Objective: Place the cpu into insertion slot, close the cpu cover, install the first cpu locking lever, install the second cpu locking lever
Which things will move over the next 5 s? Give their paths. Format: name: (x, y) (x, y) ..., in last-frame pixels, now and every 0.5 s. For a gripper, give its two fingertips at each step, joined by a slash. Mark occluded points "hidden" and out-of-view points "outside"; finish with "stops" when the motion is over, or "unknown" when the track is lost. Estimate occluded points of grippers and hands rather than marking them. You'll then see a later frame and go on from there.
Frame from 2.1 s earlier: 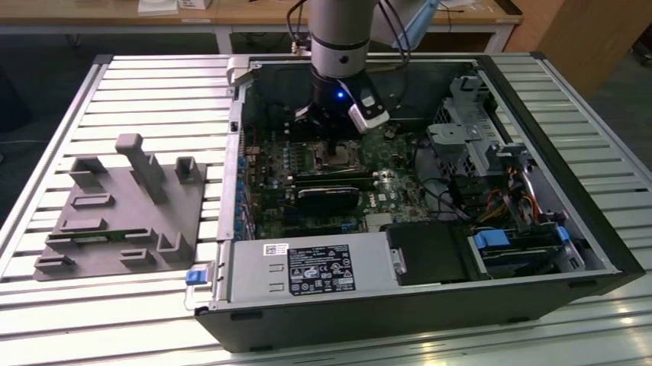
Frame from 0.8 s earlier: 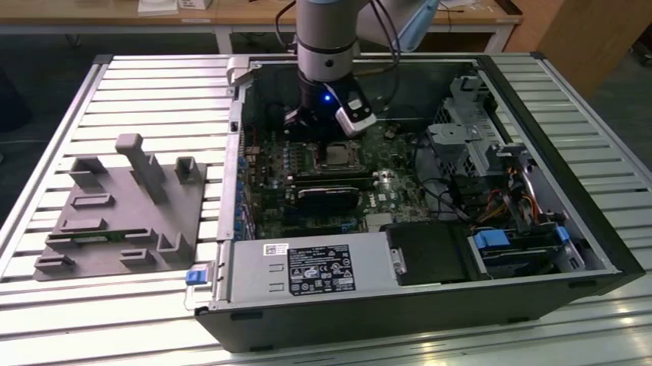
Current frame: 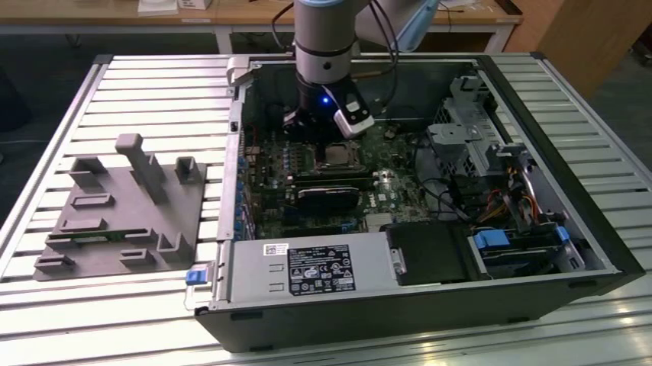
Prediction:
gripper: (322, 160)/(321, 160) (321, 160)/(321, 160) (322, 161)/(321, 161) (323, 160)/(322, 160) (324, 160)/(323, 160) (324, 160)/(324, 160) (324, 159)/(324, 159) (324, 156)/(324, 156) (324, 155)/(324, 155) (327, 155)/(327, 155) (335, 155)/(335, 155)

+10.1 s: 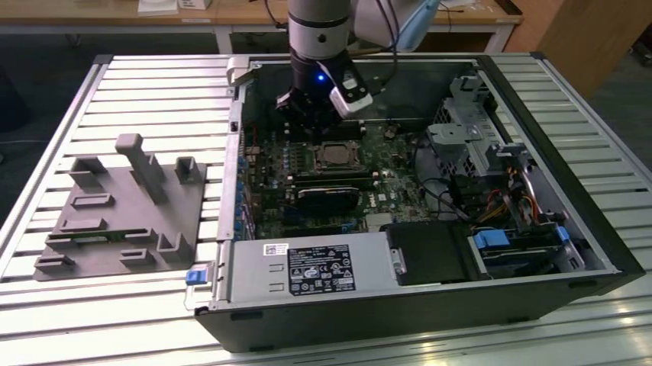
gripper: (318, 147)/(318, 147) (312, 148)/(312, 148) (307, 147)/(307, 147) (306, 144)/(306, 144) (306, 141)/(306, 141) (306, 139)/(306, 139) (304, 135)/(304, 135) (301, 130)/(301, 130) (301, 125)/(300, 125) (301, 124)/(301, 124) (306, 124)/(306, 124)

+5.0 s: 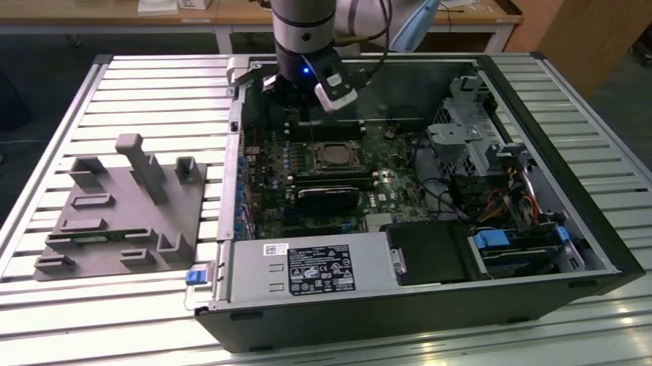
second metal CPU locking lever: (312, 128) (322, 131) (331, 134) stops
gripper: (306, 124)/(306, 124) (316, 123)/(316, 123) (325, 123)/(325, 123) (327, 123)/(326, 123) (328, 125)/(328, 125) (331, 126)/(331, 126) (333, 128)/(333, 128) (335, 130)/(334, 130) stops

